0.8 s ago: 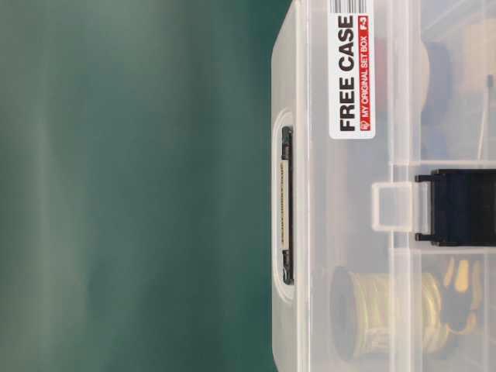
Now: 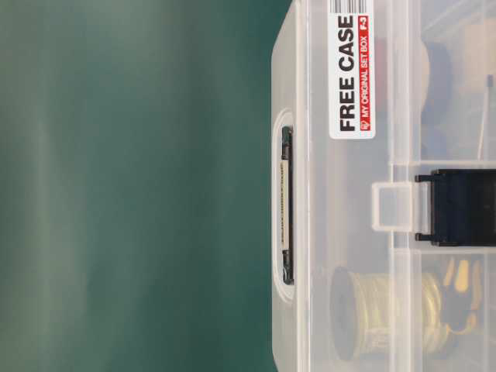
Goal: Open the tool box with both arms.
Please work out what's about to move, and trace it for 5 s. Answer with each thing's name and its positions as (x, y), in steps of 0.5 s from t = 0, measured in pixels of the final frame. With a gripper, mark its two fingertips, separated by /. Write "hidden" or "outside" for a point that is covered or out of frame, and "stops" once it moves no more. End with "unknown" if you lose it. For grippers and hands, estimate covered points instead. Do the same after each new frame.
clear plastic toolbox lid: (333, 194) (333, 194) (333, 192) (319, 191) (276, 190) (250, 193) (241, 199) (247, 200) (255, 201) (273, 202) (273, 202)
right gripper: outside outside outside outside outside outside (210, 31)/(60, 0) (219, 47)/(69, 3) (230, 46)/(85, 12) (233, 24)/(90, 0) (229, 6)/(88, 0)

